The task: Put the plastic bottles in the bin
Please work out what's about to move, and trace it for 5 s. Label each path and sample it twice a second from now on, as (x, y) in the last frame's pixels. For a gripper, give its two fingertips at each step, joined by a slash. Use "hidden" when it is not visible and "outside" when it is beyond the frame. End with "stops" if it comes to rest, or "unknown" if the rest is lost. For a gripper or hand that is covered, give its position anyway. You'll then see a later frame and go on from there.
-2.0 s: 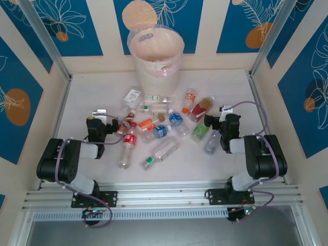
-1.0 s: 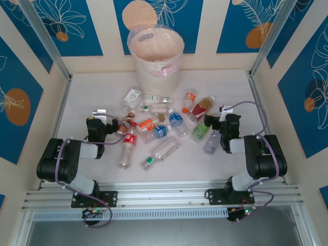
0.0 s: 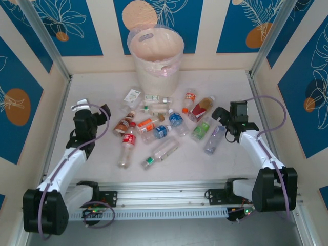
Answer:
clear bluish bottle with white cap: (215, 139) (215, 140) (216, 141) (213, 127) (196, 81) (179, 35) (173, 41) (168, 45) hidden hidden hidden
robot's left gripper: (84, 112)/(102, 105) (83, 117)/(100, 109) (83, 121)/(100, 112) (88, 119)/(104, 110) (111, 118)/(125, 110) (110, 124)/(125, 117) (109, 126)/(125, 120) (109, 129)/(125, 123) (109, 133)/(126, 128) (113, 141)/(131, 139) (118, 144)/(135, 145)
robot's right gripper: (220, 113)/(235, 124) (217, 130)/(228, 139) (215, 135)/(223, 142) (219, 125)/(226, 130) (203, 85)/(208, 89) (177, 27)/(182, 30) (163, 36)/(170, 37) (165, 45)/(174, 45) (164, 46)/(178, 45) (171, 50)/(190, 48) (192, 83)/(210, 85)

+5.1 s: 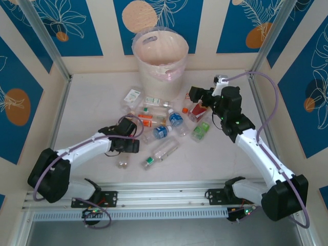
cola bottle with red cap: (127, 146) (127, 146) (127, 146) (128, 137) (128, 121) (138, 87) (151, 43) (150, 25) (145, 32) (146, 59) (146, 61)
robot's left gripper: (118, 144)/(135, 145) (121, 135)/(137, 137) (123, 134)/(136, 137) (125, 129)/(136, 130) (122, 113)/(132, 113) (131, 80)/(141, 81) (145, 26)/(157, 27) (144, 11)/(156, 10) (133, 19)/(143, 17) (130, 23)/(146, 19) (133, 28)/(150, 22)
robot's right gripper: (196, 85)/(213, 88) (203, 83)/(220, 88) (205, 84)/(222, 90) (206, 84)/(222, 90) (205, 86)/(221, 92) (205, 88)/(220, 94) (207, 88)/(222, 94) (207, 89)/(223, 96) (204, 89)/(220, 97) (202, 88)/(218, 96) (205, 93)/(221, 101)

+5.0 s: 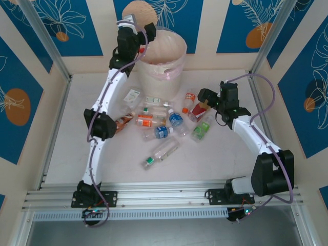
bottle with red and gold label: (201, 109) (201, 109) (201, 109) (202, 107) (204, 100) (198, 81) (184, 59) (170, 36) (161, 43) (159, 50) hidden
robot's left gripper: (133, 28)/(150, 22) (134, 27)/(150, 22) (132, 44)/(149, 41) (121, 82)/(136, 77) (113, 98)/(129, 92) (111, 99)/(127, 93) (111, 102)/(127, 95) (111, 104)/(126, 97) (110, 105)/(125, 98) stops
robot's right gripper: (205, 93)/(221, 101) (208, 100)/(222, 110) (202, 99)/(214, 108) (202, 102)/(211, 109) (204, 97)/(212, 104) (204, 75)/(213, 81) (191, 58)/(200, 61) (169, 30)/(177, 32) (157, 36)/(166, 37) (153, 46)/(163, 47) (146, 51)/(160, 51)

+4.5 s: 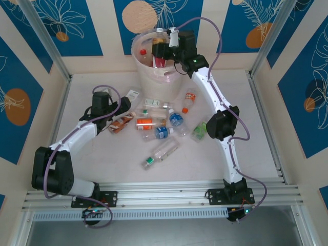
brown coffee bottle: (121, 123) (121, 123) (121, 123) (121, 123) (121, 123) (121, 123) (122, 124) (123, 123) (125, 113) (128, 98) (134, 78)
robot's left gripper: (111, 107)/(126, 100) (111, 107)/(126, 100) (107, 106)/(123, 101) (107, 108)/(125, 108) (108, 110)/(124, 116) (114, 117)/(126, 126) (116, 123)/(126, 131) (118, 123)/(126, 128) (120, 114)/(127, 119) (126, 102)/(134, 106) (129, 85)/(137, 87)
robot's right gripper: (153, 46)/(163, 47) (146, 51)/(160, 51) (152, 49)/(168, 47) (172, 68)/(190, 66) (179, 86)/(196, 85) (189, 89)/(206, 91) (192, 87)/(209, 90) (195, 87)/(212, 91) (200, 86)/(215, 93) (204, 86)/(218, 96) (202, 87)/(215, 96)

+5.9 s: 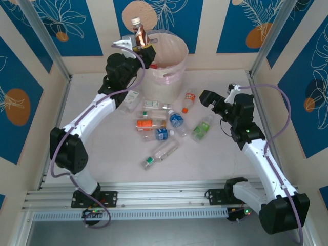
bottle with green label: (202, 129) (202, 129) (202, 129) (202, 129) (202, 129) (202, 129) (202, 129) (202, 129) (203, 129) (206, 129) (209, 124)
robot's left gripper: (143, 44)/(151, 43) (155, 53)/(164, 51) (165, 52)/(175, 49) (171, 50)/(185, 48) (171, 54)/(187, 56) (159, 60)/(175, 64) (142, 74)/(160, 78) (136, 80)/(154, 82) (134, 80)/(151, 81) (132, 81)/(149, 82) (127, 82)/(144, 80)
robot's right gripper: (205, 91)/(218, 99) (206, 92)/(219, 100) (205, 94)/(219, 101) (205, 96)/(219, 104) (206, 98)/(221, 106) (208, 103)/(223, 112) (206, 112)/(220, 123) (200, 121)/(216, 130) (200, 124)/(213, 131) (204, 126)/(213, 130) (207, 120)/(216, 123)

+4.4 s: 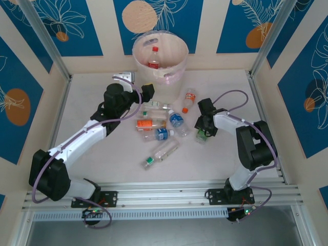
bottle with green label: (205, 130) (208, 126) (211, 113) (211, 99) (198, 65) (180, 46) (166, 49) (160, 56) hidden hidden hidden
robot's left gripper: (132, 81)/(150, 82) (128, 81)/(145, 80) (124, 88)/(140, 84) (115, 96)/(130, 89) (108, 100)/(121, 92) (104, 101)/(118, 92) (105, 102)/(118, 93) (107, 104)/(120, 94) (108, 104)/(121, 95) (112, 111)/(124, 101) (118, 120)/(128, 107)
robot's right gripper: (203, 126)/(212, 130) (206, 122)/(215, 125) (209, 110)/(217, 113) (211, 94)/(218, 98) (196, 61)/(202, 64) (176, 36)/(182, 38) (160, 46)/(168, 47) (152, 54)/(164, 53) (149, 55)/(161, 53) (161, 50)/(177, 49) (185, 85)/(201, 89)

